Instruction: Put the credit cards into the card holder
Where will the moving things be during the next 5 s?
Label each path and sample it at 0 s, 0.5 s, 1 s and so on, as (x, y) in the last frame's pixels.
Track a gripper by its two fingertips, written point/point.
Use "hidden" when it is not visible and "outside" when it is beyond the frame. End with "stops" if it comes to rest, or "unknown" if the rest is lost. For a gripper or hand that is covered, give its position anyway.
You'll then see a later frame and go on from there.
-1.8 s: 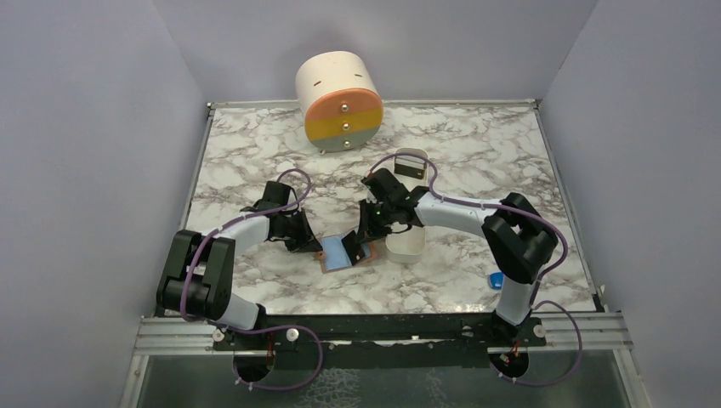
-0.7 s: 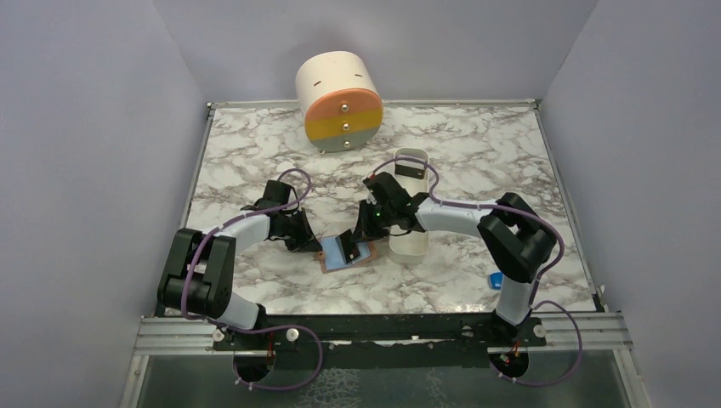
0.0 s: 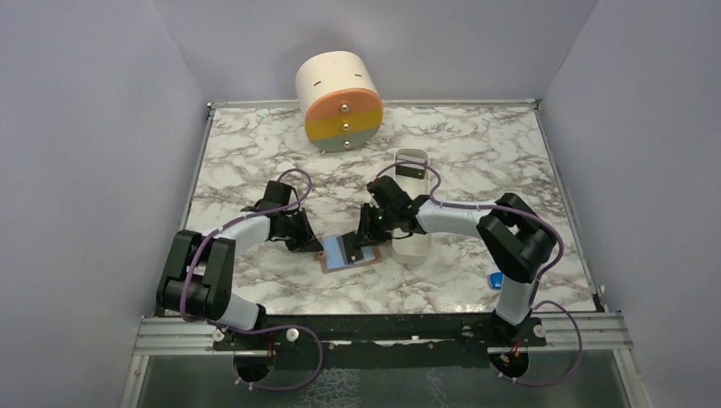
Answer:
black credit card: (351, 247) (350, 249) (340, 251) stops
robot's left gripper: (322, 248)/(322, 248) (322, 248)/(322, 248) (322, 248)/(322, 248) (323, 248)/(323, 248) (323, 248)/(323, 248) (319, 245)/(330, 240) (310, 233)/(335, 226) stops
robot's right gripper: (354, 244)/(359, 245) (353, 248)/(359, 249) (344, 248)/(349, 247) (342, 251)/(347, 251) (337, 232)/(344, 229) (372, 181)/(379, 176) (408, 160)/(414, 153) (407, 173)/(412, 165) (407, 170)/(411, 162) (409, 163)/(411, 160) (410, 162)/(411, 160)

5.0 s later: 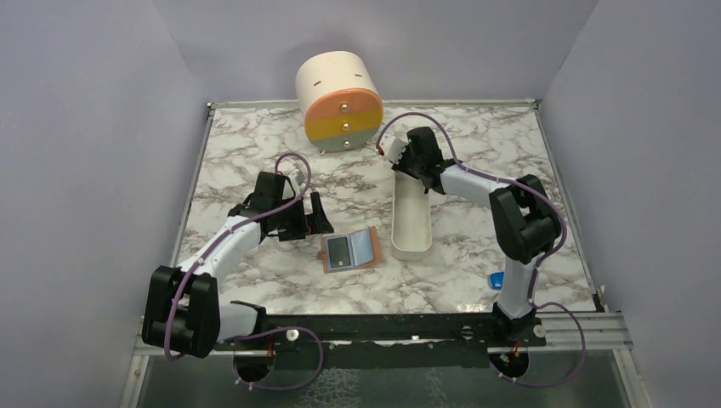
black credit card: hidden hidden hidden hidden (405, 163) (384, 183) (365, 207) (357, 211) (354, 219) (347, 231) (344, 243)
robot's left gripper: (307, 235)/(333, 230) (307, 235)/(333, 230) (307, 235)/(333, 230) (307, 235)/(333, 230) (311, 234)/(335, 228) (332, 214)/(344, 206) (345, 205)/(351, 198) (350, 198)/(350, 198) (350, 208)/(350, 208) (342, 222)/(342, 222) (341, 233)/(341, 233)
robot's right gripper: (410, 162)/(411, 160) (412, 161)/(413, 159) (414, 157)/(415, 155) (415, 156)/(415, 155) (413, 146)/(414, 145) (389, 181)/(390, 181) (371, 201)/(372, 201) (365, 205)/(366, 205) (370, 210)/(375, 210) (363, 228)/(370, 227) (366, 243)/(373, 241)

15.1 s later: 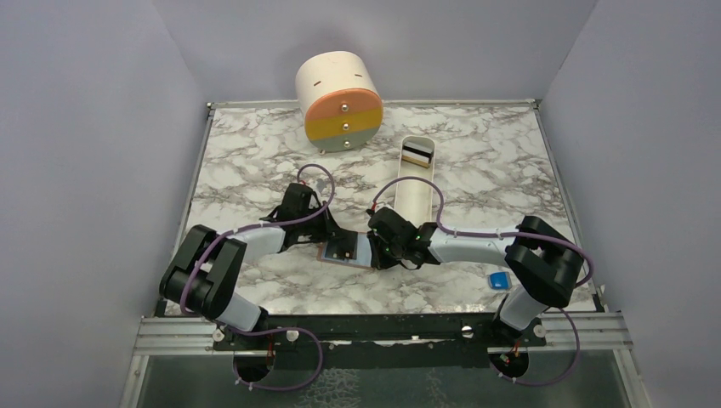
robot's left gripper: (344, 235)/(344, 235) (344, 235)/(344, 235) (345, 235)/(345, 235) (344, 238)/(344, 238) (345, 237)/(345, 237) (350, 238)/(350, 238) (337, 240)/(352, 237) (339, 241)/(353, 237) (343, 243)/(355, 237) (350, 249)/(361, 243) (343, 237)/(358, 230)
robot's right gripper: (373, 263)/(377, 262) (373, 263)/(376, 262) (373, 263)/(376, 262) (373, 263)/(376, 262) (373, 263)/(376, 262) (373, 263)/(376, 262) (368, 254)/(376, 251) (369, 257)/(376, 255) (367, 257)/(372, 256) (369, 258)/(373, 257) (366, 250)/(373, 249)

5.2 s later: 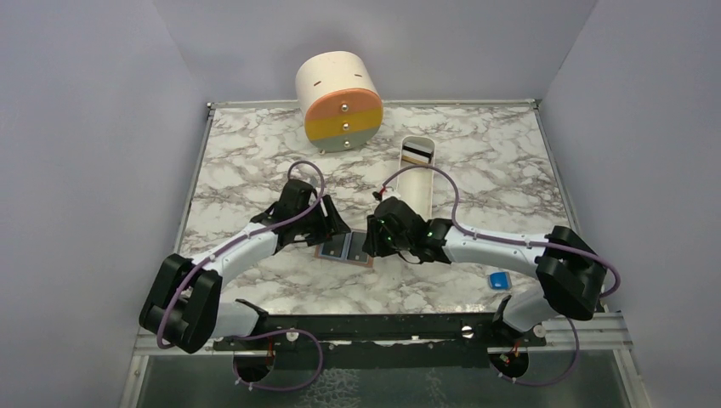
black credit card: (332, 245) (332, 245) (332, 245) (332, 245) (332, 243) (334, 241) (336, 241) (336, 242) (341, 242) (353, 249) hidden
robot's left gripper: (333, 236)/(349, 229) (321, 236)/(334, 227) (323, 237)/(337, 228) (322, 237)/(336, 230) (324, 239)/(336, 232) (329, 239)/(333, 237) (333, 243)/(333, 243) (332, 246)/(341, 242) (336, 245)/(340, 243) (338, 244)/(344, 242) (349, 243)/(357, 240)
robot's right gripper: (364, 247)/(371, 246) (345, 237)/(352, 236) (343, 245)/(347, 245) (344, 246)/(346, 246) (344, 246)/(346, 246) (343, 246)/(345, 246) (340, 252)/(343, 251) (340, 254)/(344, 253) (345, 254)/(351, 253) (352, 250)/(358, 248) (365, 214)/(371, 211)

